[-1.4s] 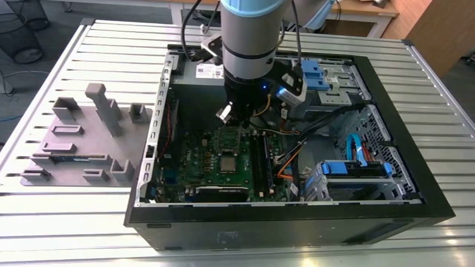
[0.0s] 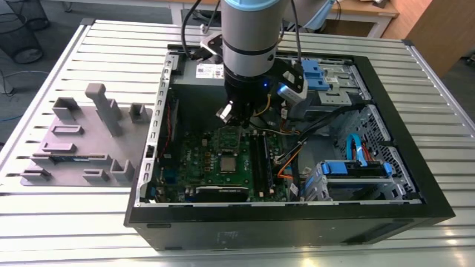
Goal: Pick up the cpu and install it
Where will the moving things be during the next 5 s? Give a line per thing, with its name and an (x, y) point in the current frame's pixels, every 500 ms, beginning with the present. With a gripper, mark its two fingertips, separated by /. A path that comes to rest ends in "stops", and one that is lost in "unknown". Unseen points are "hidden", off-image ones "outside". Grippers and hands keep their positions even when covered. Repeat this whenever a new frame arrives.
gripper: (245, 130)/(245, 131) (245, 131)/(245, 131) (245, 131)/(245, 131) (245, 130)/(245, 130) (245, 130)/(245, 130) (245, 130)/(245, 130) (245, 131)/(245, 131) (246, 133)/(245, 133) (246, 135)/(246, 135) (246, 138)/(246, 138) (246, 141)/(246, 141)

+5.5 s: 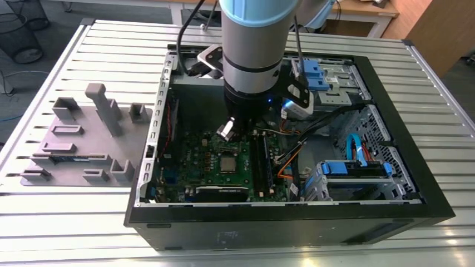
metal CPU socket load plate: (229, 148) (228, 164) stops

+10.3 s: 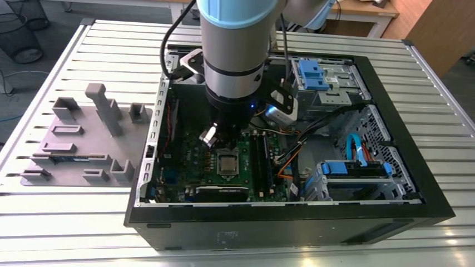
gripper: (233, 151)/(232, 151) (233, 150)/(232, 150) (233, 148)/(232, 149) (233, 148)/(232, 148) (233, 148)/(232, 148) (232, 146)/(232, 146) (233, 144)/(233, 145) (236, 143)/(236, 143) (238, 141)/(238, 141) stops

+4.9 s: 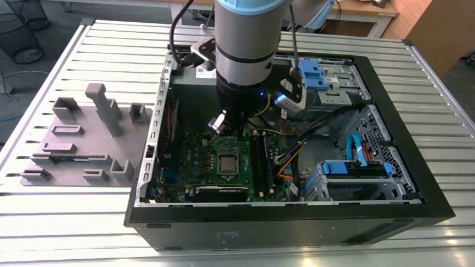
gripper: (239, 139)/(239, 139) (239, 139)/(239, 139) (239, 138)/(239, 139) (240, 138)/(240, 138) (240, 135)/(240, 136) (240, 132)/(240, 132) (241, 130)/(240, 130) (243, 130)/(242, 130) (245, 129)/(244, 129) stops

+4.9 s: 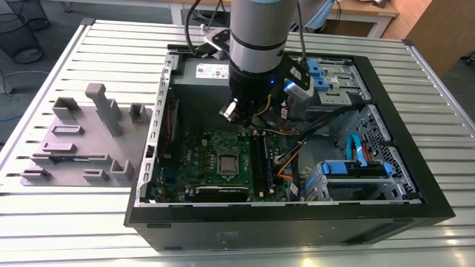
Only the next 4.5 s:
gripper: (247, 129)/(246, 129) (247, 130)/(247, 130) (247, 131)/(246, 131) (247, 131)/(246, 131) (247, 132)/(246, 133) (246, 135)/(246, 135) (246, 137)/(246, 137) (246, 140)/(245, 140) (245, 143)/(245, 143) (244, 146)/(244, 147)

